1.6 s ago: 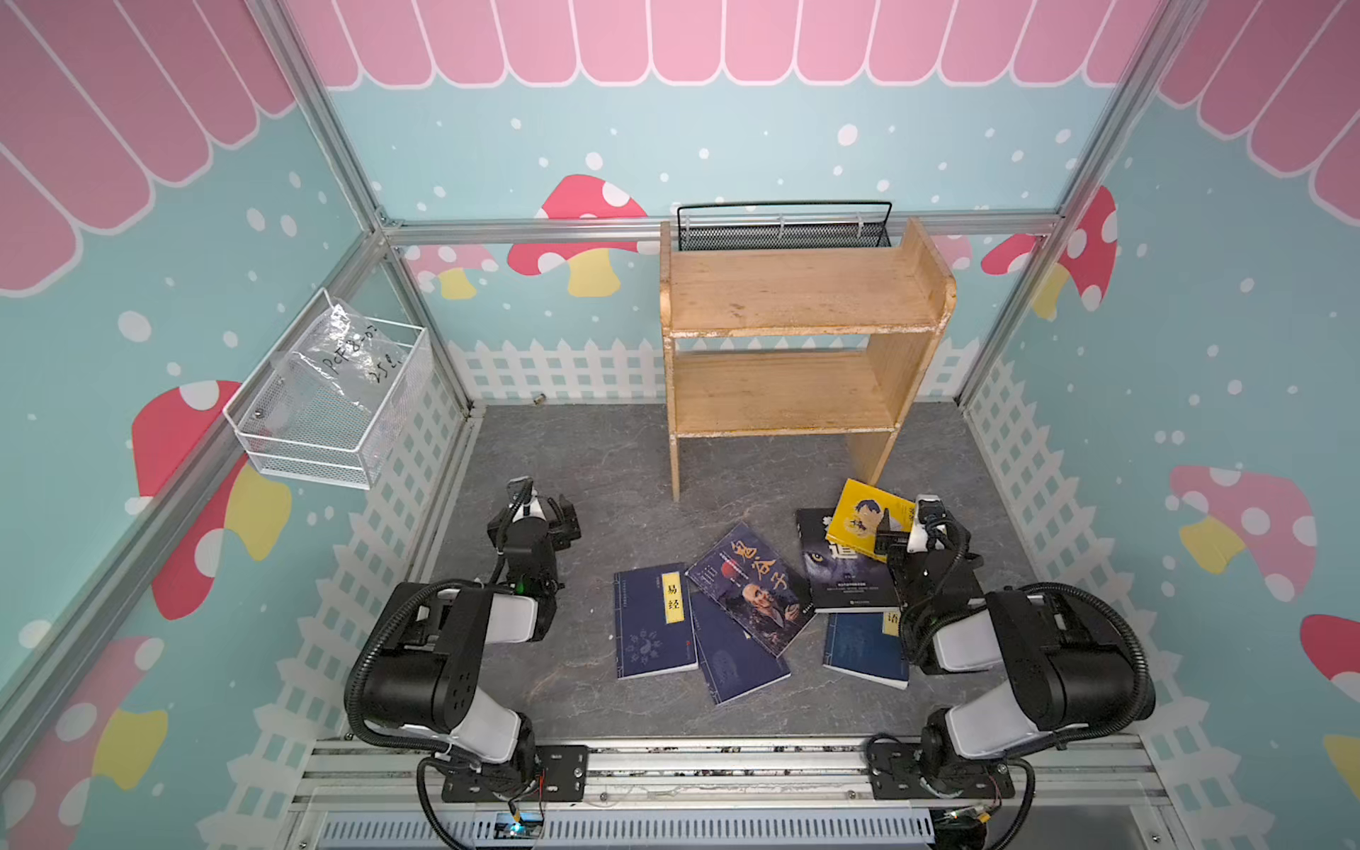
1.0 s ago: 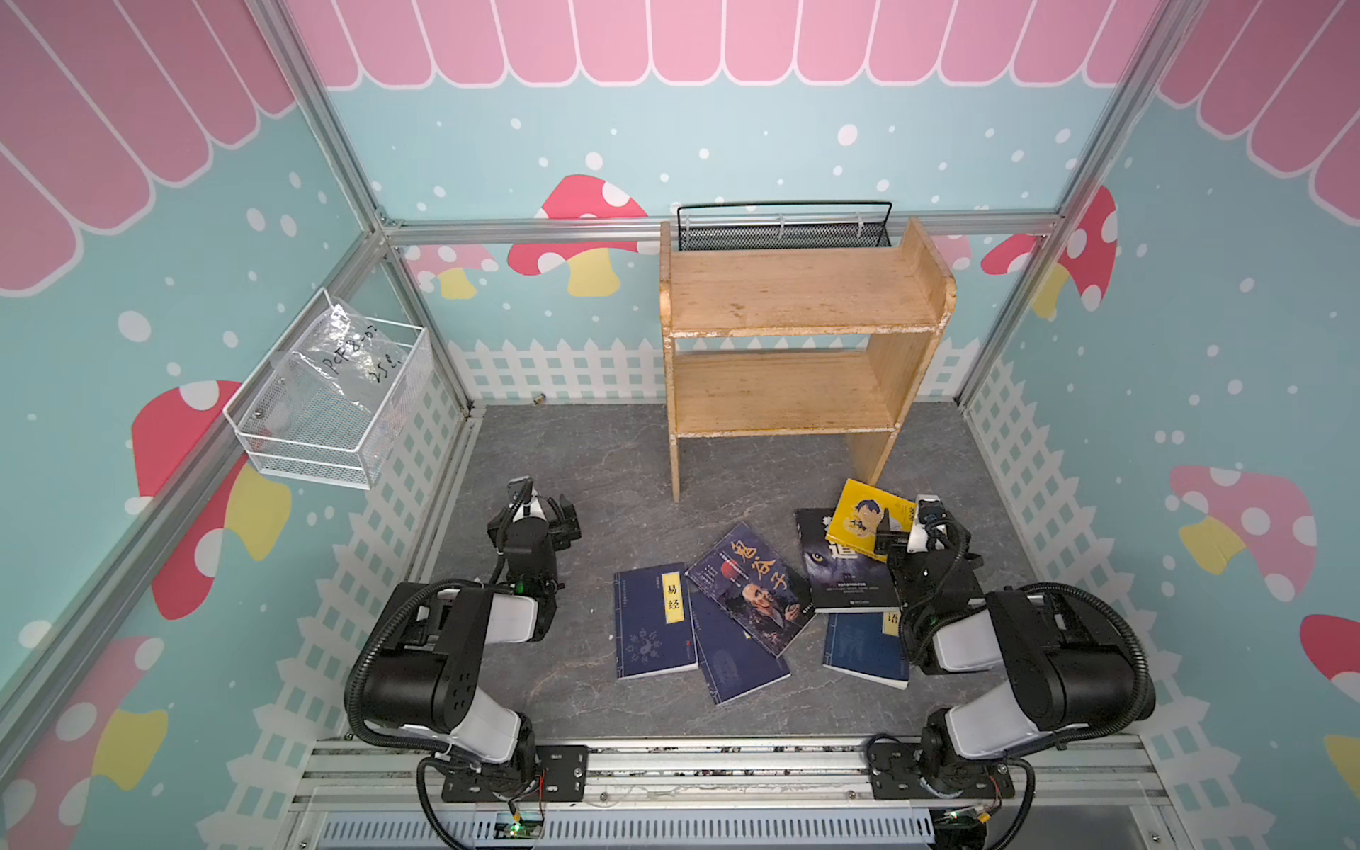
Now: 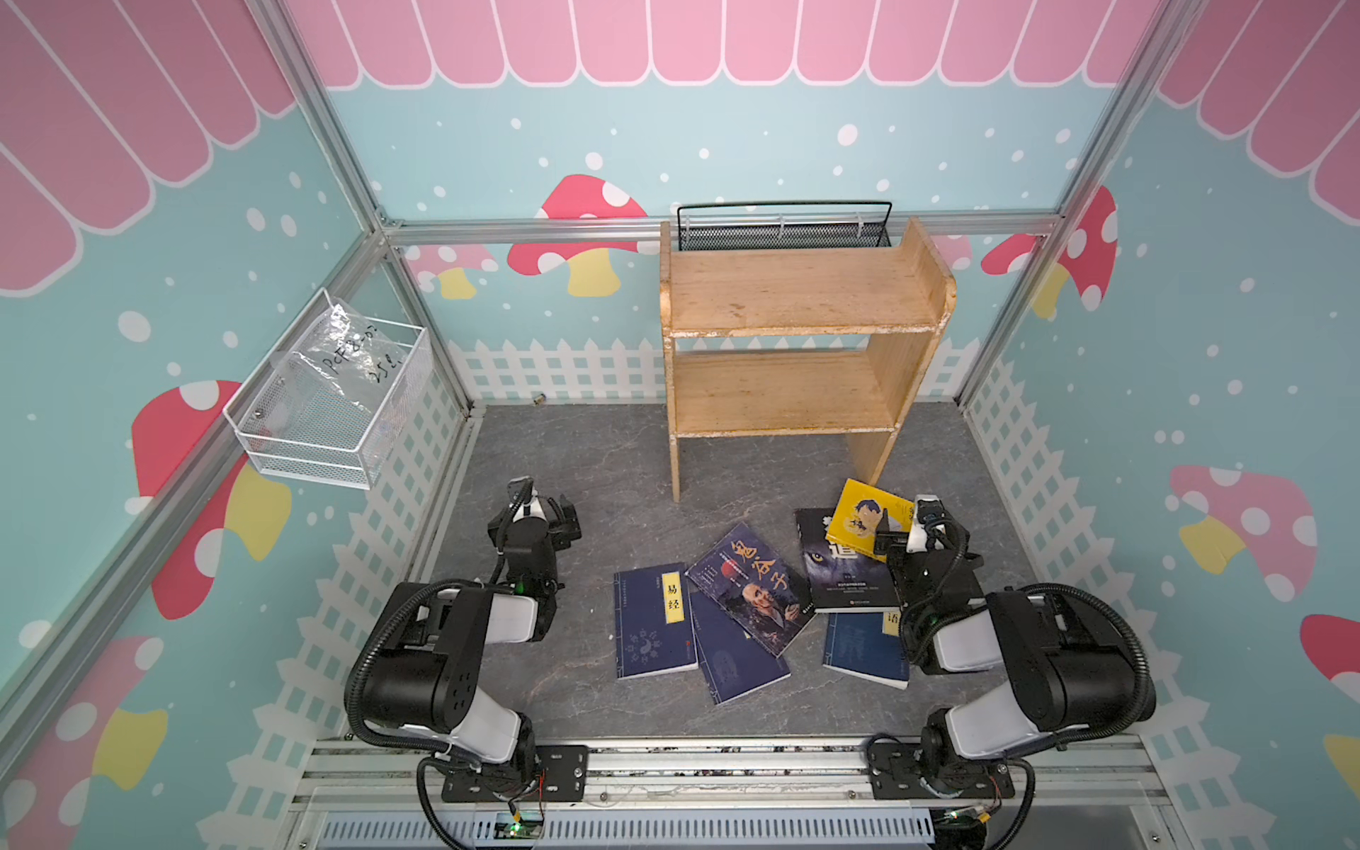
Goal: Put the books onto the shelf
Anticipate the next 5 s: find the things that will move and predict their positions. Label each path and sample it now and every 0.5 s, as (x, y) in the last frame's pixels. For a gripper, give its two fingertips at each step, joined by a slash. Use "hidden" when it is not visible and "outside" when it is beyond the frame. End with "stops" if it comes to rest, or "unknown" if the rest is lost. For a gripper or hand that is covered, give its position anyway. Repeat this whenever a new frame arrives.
purple portrait book: (752, 586) (752, 586) (752, 586) (752, 586) (752, 586) (751, 586) (746, 586) (744, 576) (745, 525) (742, 445) (737, 408)
robot's left gripper: (510, 509)/(562, 498) (511, 455)/(569, 441) (644, 544)/(686, 526) (677, 564)/(712, 544) (699, 592)/(731, 563) (712, 606)/(741, 573) (729, 592)/(751, 567) (732, 582)/(735, 579) (735, 526)/(739, 524) (722, 461)/(727, 462) (710, 393)/(714, 392)
robot's right gripper: (887, 509)/(942, 515) (886, 457)/(942, 459) (776, 522)/(806, 516) (750, 534)/(771, 528) (753, 529)/(794, 530) (746, 564)/(781, 562) (737, 562)/(764, 561) (734, 548)/(761, 548) (792, 493)/(819, 497) (825, 503)/(852, 509) (810, 493)/(825, 490)

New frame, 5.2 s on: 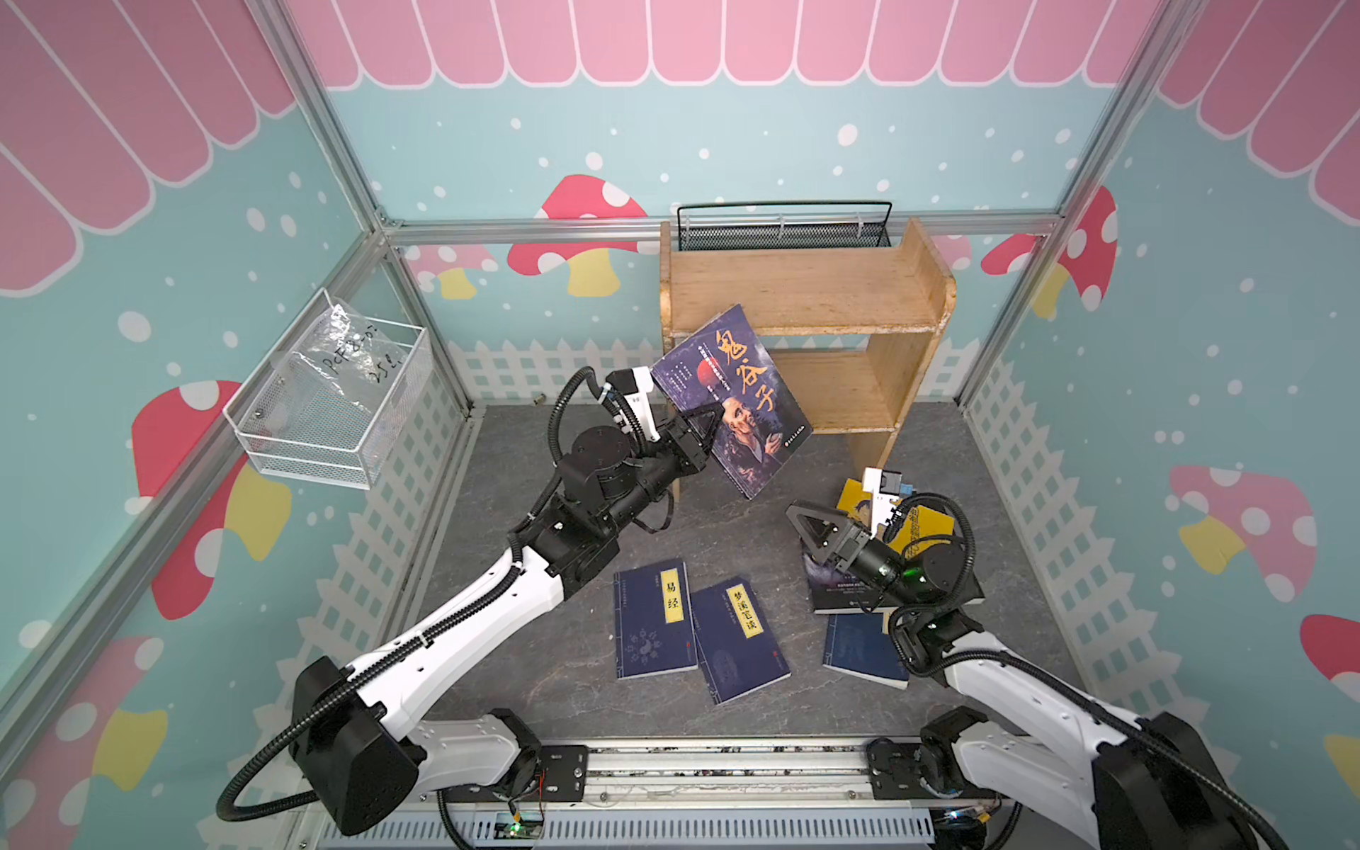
purple portrait book: (735, 402) (765, 412) (780, 430) (790, 447) (779, 459) (774, 452) (757, 414) (741, 399) stops
robot's left gripper: (716, 408)/(720, 407) (742, 422)/(745, 420) (742, 449)/(753, 442) (675, 442)/(704, 428) (706, 466)/(721, 462) (716, 453)/(718, 452) (713, 416)/(715, 414) (694, 411)/(696, 408) (689, 423)/(703, 401) (635, 425)/(673, 396) (635, 444)/(684, 446)
robot's right gripper: (792, 506)/(790, 506) (785, 484)/(770, 481) (784, 480)/(782, 481) (812, 487)/(811, 488) (806, 499)/(805, 500) (803, 478)/(801, 482) (802, 427)/(805, 439) (805, 411)/(814, 422) (787, 419)/(797, 429) (793, 415)/(803, 428) (800, 434)/(821, 435)

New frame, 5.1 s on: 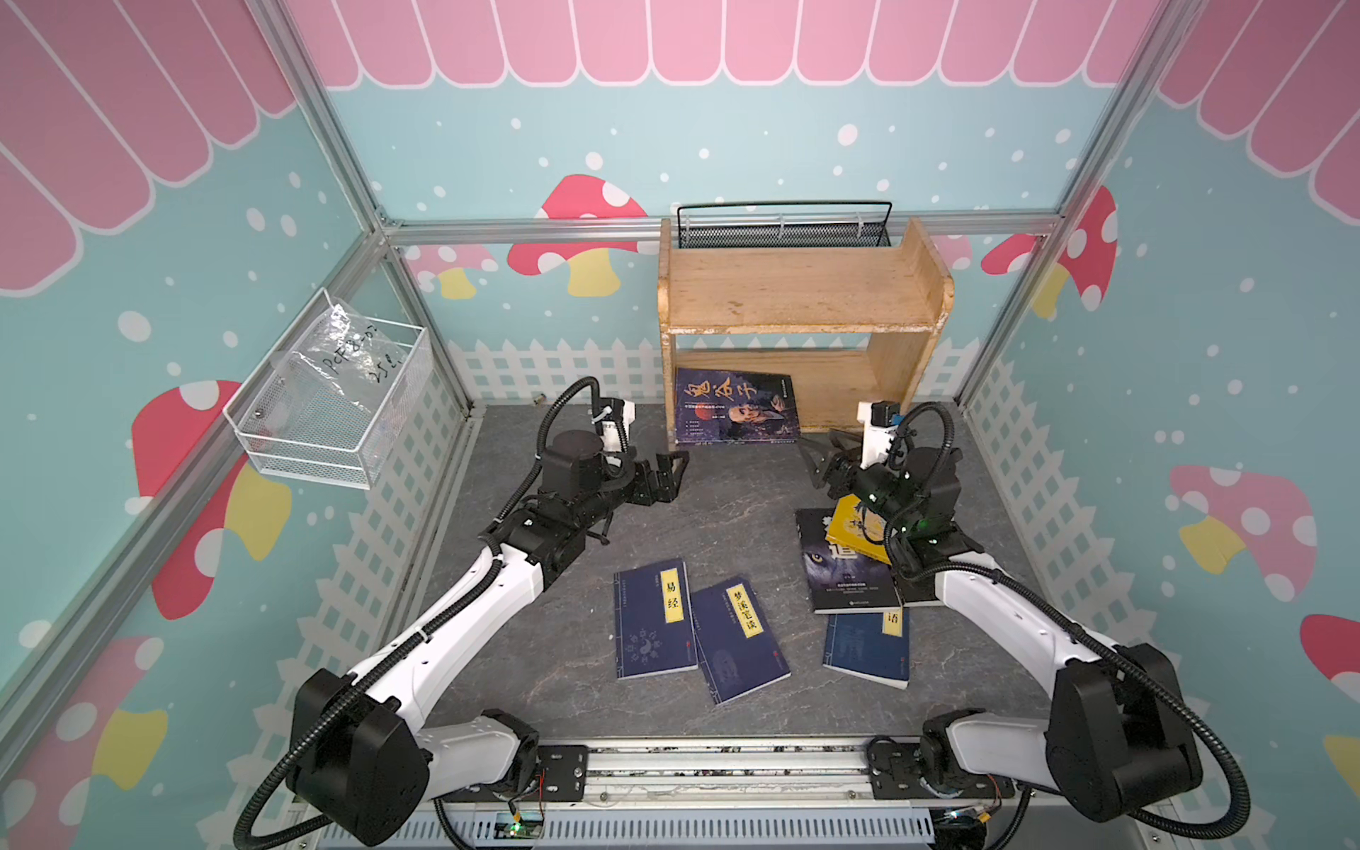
robot's left gripper: (637, 449)/(686, 455) (641, 452)/(687, 458) (643, 441)/(686, 446) (643, 430)/(684, 433) (642, 430)/(684, 432) (642, 431)/(683, 433) (633, 428)/(672, 428) (630, 425)/(674, 426) (622, 424)/(671, 426) (648, 369)/(686, 370) (660, 366)/(680, 366)
robot's right gripper: (800, 439)/(825, 434) (781, 454)/(813, 445) (780, 443)/(812, 435) (777, 436)/(808, 429) (773, 432)/(805, 425) (778, 429)/(810, 422) (778, 429)/(809, 423) (783, 435)/(820, 428) (838, 431)/(884, 431) (885, 416)/(934, 425) (900, 392)/(946, 401)

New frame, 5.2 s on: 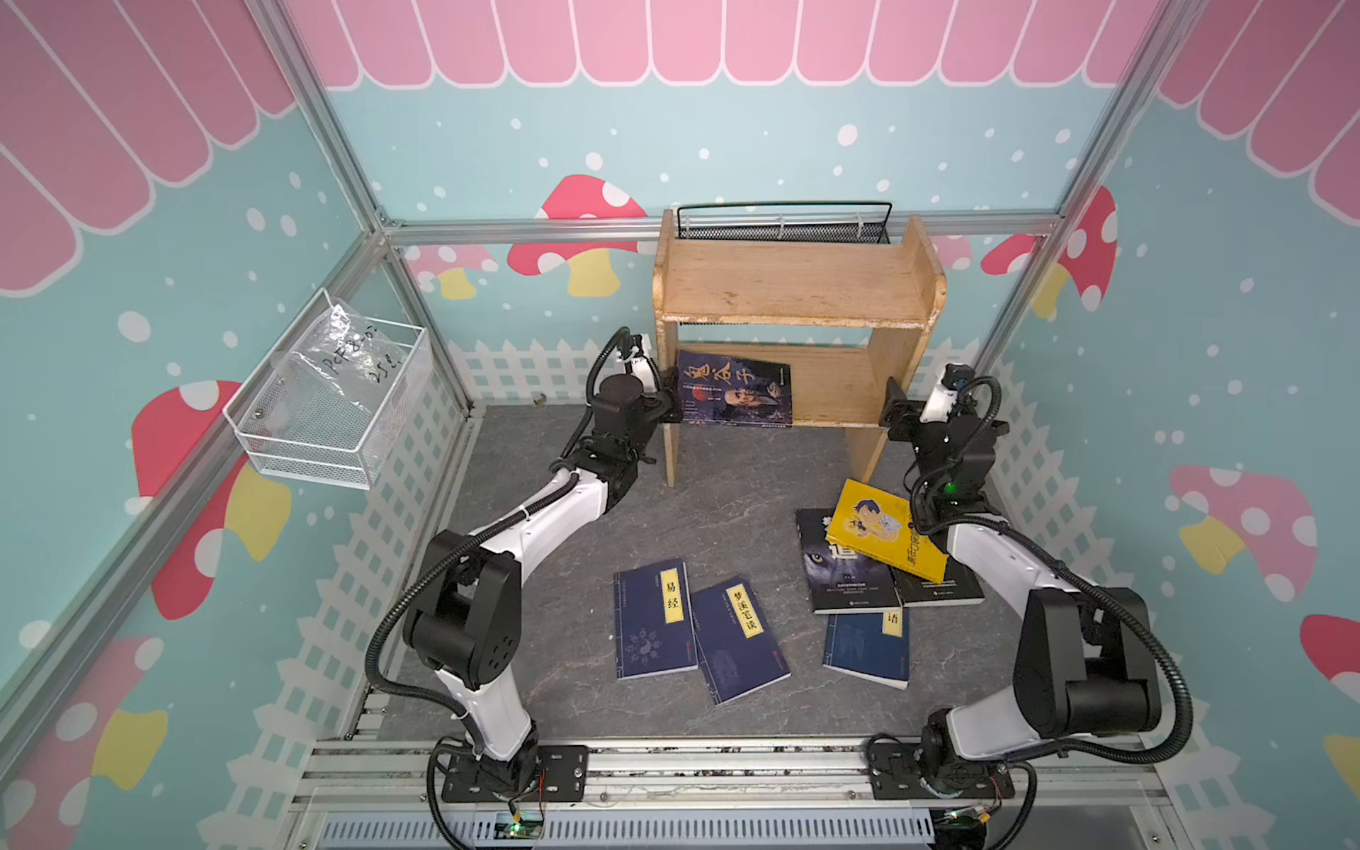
robot's left gripper: (663, 369)/(676, 368) (666, 368)/(676, 368) (669, 379)/(678, 379) (669, 400)/(680, 400) (644, 416)/(697, 426) (652, 462)/(701, 476) (648, 456)/(693, 466) (651, 455)/(692, 464) (650, 450)/(688, 457) stops
robot's right gripper: (893, 377)/(934, 383) (899, 378)/(907, 379) (906, 389)/(913, 390) (909, 394)/(930, 397) (906, 414)/(955, 413) (816, 467)/(854, 455) (795, 450)/(833, 438) (787, 451)/(823, 439) (785, 445)/(821, 434) stops

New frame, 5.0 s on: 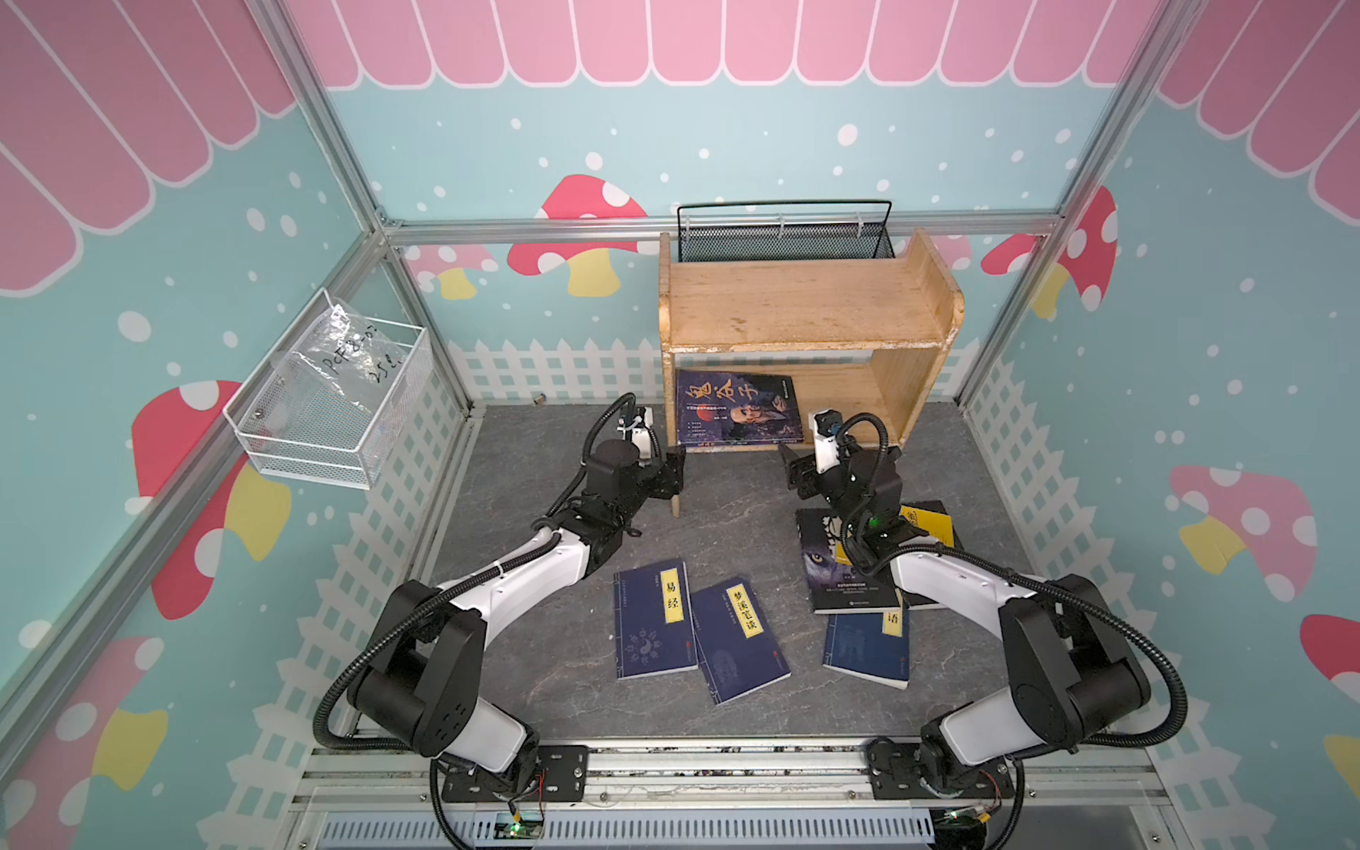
black wolf-eye book: (846, 559) (846, 559) (846, 559) (846, 559) (846, 559) (846, 559) (845, 559) (840, 561) (836, 562) (810, 557) (739, 512)
robot's left gripper: (648, 445)/(683, 449) (636, 448)/(678, 452) (597, 517)/(648, 513) (595, 606)/(641, 591) (621, 586)/(662, 573) (751, 573)/(787, 567) (799, 570)/(832, 558) (820, 568)/(842, 556) (824, 569)/(826, 568) (787, 566)/(790, 565) (710, 534)/(713, 535)
robot's right gripper: (781, 442)/(816, 431) (785, 442)/(824, 431) (782, 484)/(817, 479) (710, 580)/(739, 576) (775, 544)/(815, 552) (861, 532)/(905, 553) (849, 550)/(892, 569) (846, 558)/(881, 578) (841, 553)/(873, 573) (846, 527)/(877, 544) (849, 494)/(878, 507)

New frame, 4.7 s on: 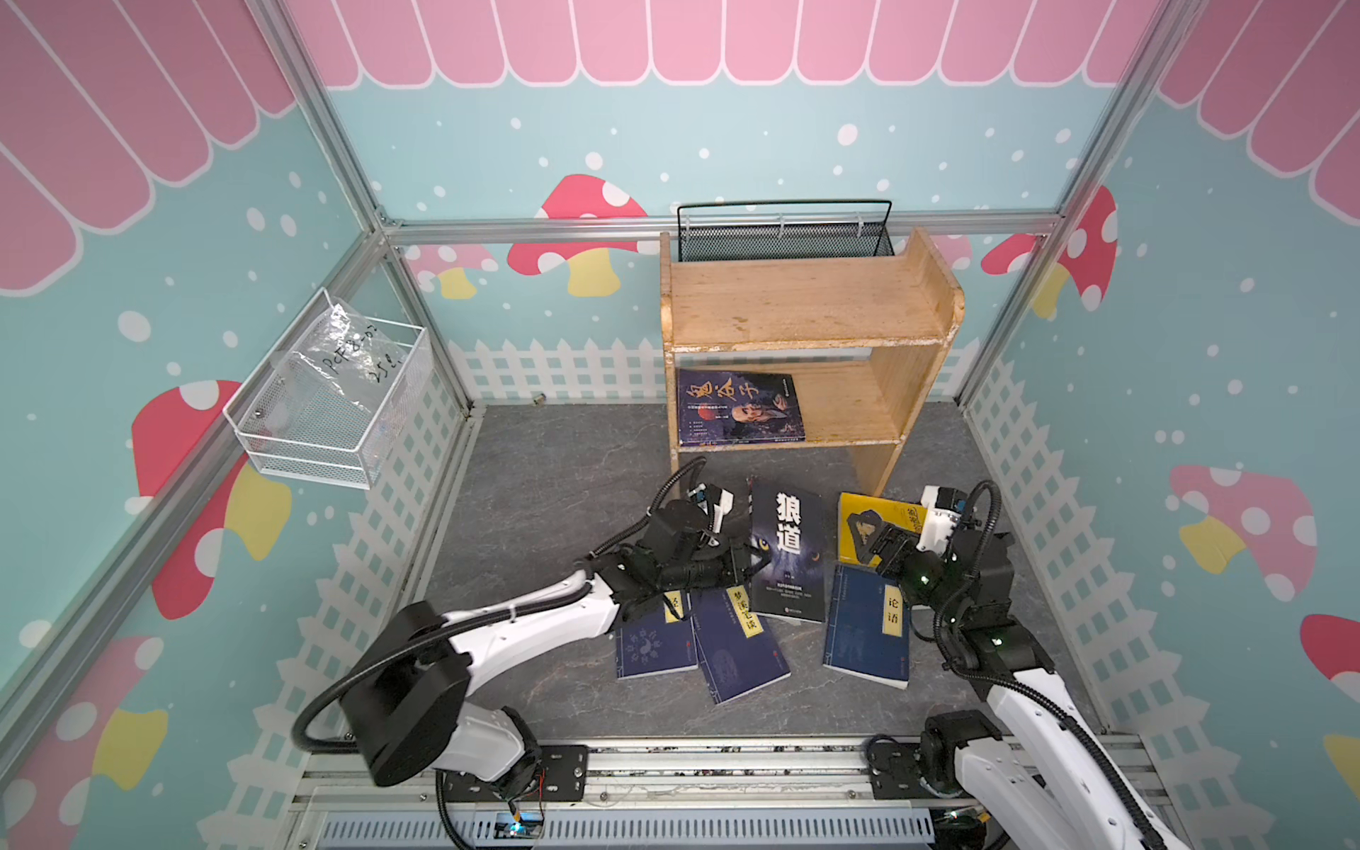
black wolf-eye book: (786, 550) (708, 487) (708, 397) (722, 358) (736, 367) (770, 372) (783, 404) (773, 426) (767, 438) (762, 423) (759, 398)
robot's left gripper: (765, 559)/(768, 558) (678, 509)/(682, 511) (663, 411)/(667, 413) (704, 407)/(707, 408) (718, 416)/(721, 416) (700, 416)/(729, 429) (671, 402)/(697, 417) (696, 421)/(698, 423) (714, 462)/(715, 462) (719, 423)/(721, 422) (720, 396)/(722, 394)
robot's right gripper: (852, 515)/(883, 530) (839, 481)/(855, 482) (771, 509)/(759, 482) (750, 468)/(731, 447) (751, 440)/(744, 436) (787, 438)/(784, 437) (828, 475)/(827, 472) (808, 485)/(807, 483) (816, 491)/(824, 496) (836, 494)/(855, 504) (831, 471)/(858, 480)

